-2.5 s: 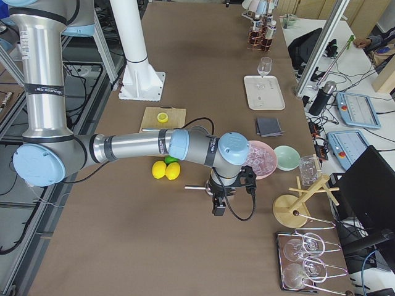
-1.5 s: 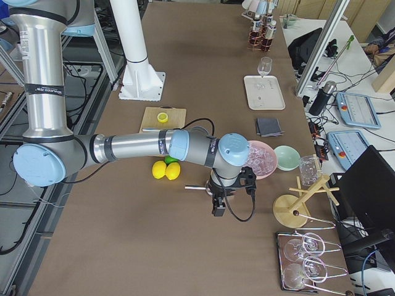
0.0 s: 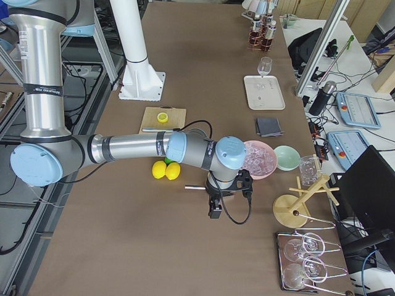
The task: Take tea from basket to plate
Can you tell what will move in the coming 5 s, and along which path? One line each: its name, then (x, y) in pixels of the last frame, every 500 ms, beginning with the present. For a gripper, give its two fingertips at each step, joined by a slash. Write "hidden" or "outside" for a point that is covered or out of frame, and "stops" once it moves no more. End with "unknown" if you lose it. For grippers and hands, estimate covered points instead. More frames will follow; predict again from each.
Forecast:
robot's left gripper: outside outside outside outside outside outside outside outside/(262, 0) outside/(262, 1) (270, 1)/(265, 2) outside
robot's right gripper: (209, 191)/(211, 214) (205, 194)/(206, 217) (199, 195)/(199, 218) (190, 196)/(188, 220) (195, 192)/(194, 215) stops

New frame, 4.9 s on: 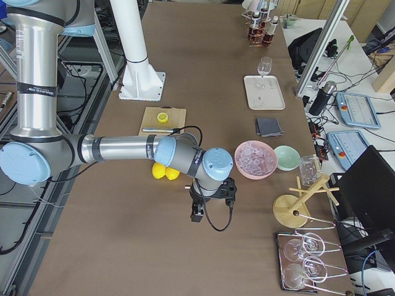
copper wire basket: (261, 31) (257, 26) (253, 20) (246, 20) (238, 21) (237, 24) (236, 27) (228, 30) (220, 37) (213, 48) (206, 57)
white-capped tea bottle: (270, 31) (266, 26) (262, 21) (254, 21) (246, 22) (245, 24) (245, 26) (237, 31) (229, 39) (223, 49) (218, 58)
white-capped tea bottle: (254, 26) (251, 20) (247, 15) (239, 15) (231, 15) (230, 18) (230, 20) (222, 23) (214, 31) (207, 43) (200, 54)
white-capped tea bottle: (264, 22) (260, 18) (257, 13) (249, 13) (241, 14) (241, 15) (241, 17) (234, 17) (226, 24) (217, 36) (209, 46)
robot's left gripper: outside outside outside outside outside outside outside outside (222, 5)/(218, 6) (213, 15)/(210, 16) (205, 22)/(202, 23)

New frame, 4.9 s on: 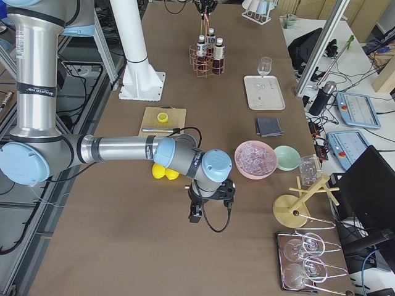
copper wire basket: (207, 56) (202, 60) (198, 64) (194, 69) (190, 71) (188, 69) stops
white-capped tea bottle: (218, 57) (214, 61) (210, 65) (206, 70) (203, 74) (200, 75) stops
white-capped tea bottle: (201, 53) (197, 57) (192, 62) (188, 66) (185, 69) (182, 68) stops
white-capped tea bottle: (210, 46) (205, 49) (201, 53) (197, 57) (194, 60) (192, 58) (191, 57) (191, 57) hidden hidden hidden
robot's left gripper: (206, 21)/(203, 22) (201, 26)/(197, 26) (196, 29)/(193, 30) (192, 37)/(188, 37) (191, 39)/(187, 39) (192, 42)/(189, 42) stops
robot's right gripper: (193, 194)/(191, 217) (193, 194)/(192, 217) (193, 194)/(191, 217) (193, 194)/(191, 217) (203, 181)/(203, 203) (226, 133)/(227, 150) (228, 101)/(226, 113) (222, 76)/(217, 87) (214, 61)/(207, 70) (210, 61)/(204, 70) (203, 60)/(198, 69)

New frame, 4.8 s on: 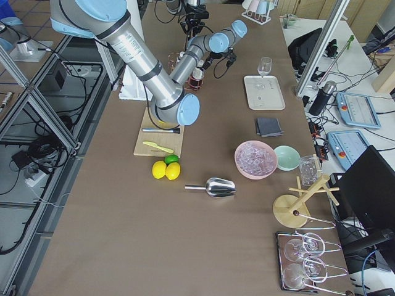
copper wire basket: (187, 68) (187, 68) (187, 68) (187, 68) (188, 68) (188, 68) (193, 66) (200, 62) (204, 56) (221, 44) (237, 33)
white-capped tea bottle: (197, 75) (197, 75) (197, 74) (204, 73) (222, 70) (240, 68) (255, 72) (264, 82) (268, 89) stops
white-capped tea bottle: (180, 68) (180, 68) (180, 68) (180, 68) (181, 68) (182, 67) (187, 67) (194, 66) hidden hidden hidden
white-capped tea bottle: hidden hidden hidden hidden hidden hidden (198, 58) (205, 56) (208, 49) (225, 38) (243, 28)
robot's left gripper: (193, 43)/(189, 43) (193, 43)/(189, 43) (193, 43)/(189, 44) (193, 43)/(190, 44) (193, 44)/(190, 44) (193, 44)/(190, 44) (196, 40)/(193, 40) (200, 33)/(196, 33) (211, 23)/(208, 24) (226, 10)/(223, 12) outside/(241, 0)
robot's right gripper: (206, 61)/(201, 70) (201, 61)/(197, 68) (200, 62)/(198, 65) (201, 59)/(199, 62) (218, 52)/(215, 55) (244, 48)/(241, 51) (259, 57)/(257, 61) (268, 68)/(267, 73) (269, 73)/(270, 77) (267, 75)/(268, 79) (266, 75)/(267, 79)

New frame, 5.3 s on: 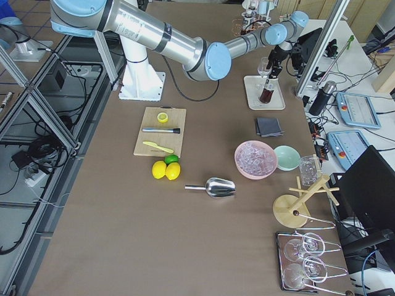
copper wire basket: (246, 26) (253, 28) (260, 31) (262, 33) (262, 34) (262, 35) (263, 37) stops
white-capped tea bottle: (244, 26) hidden hidden hidden hidden (259, 31) stops
white-capped tea bottle: (254, 22) hidden hidden hidden hidden (268, 26) stops
robot's left gripper: outside outside outside outside outside/(271, 1) (273, 1)/(270, 2) (273, 2)/(270, 3) (273, 3)/(269, 4) (273, 4)/(269, 5) outside/(265, 3) outside
robot's right gripper: (267, 70)/(269, 78) (263, 58)/(266, 69) (244, 69)/(248, 81) (222, 96)/(228, 111) (205, 133)/(209, 152) (201, 156)/(201, 177) (206, 169)/(207, 190) (209, 180)/(211, 201) (212, 191)/(215, 213) (213, 204)/(216, 227) (213, 213)/(215, 237)

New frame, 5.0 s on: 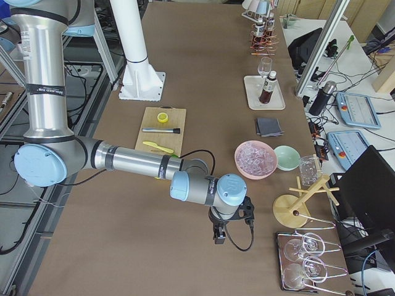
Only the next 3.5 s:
robot's left gripper: outside outside outside/(235, 1) (231, 1)/(231, 7) (226, 2)/(226, 8) stops
robot's right gripper: (213, 214)/(216, 237) (213, 220)/(216, 244) (210, 224)/(214, 248) (207, 230)/(209, 255) (208, 234)/(206, 260) (208, 234)/(206, 260) (209, 236)/(207, 262) (207, 237)/(207, 263)

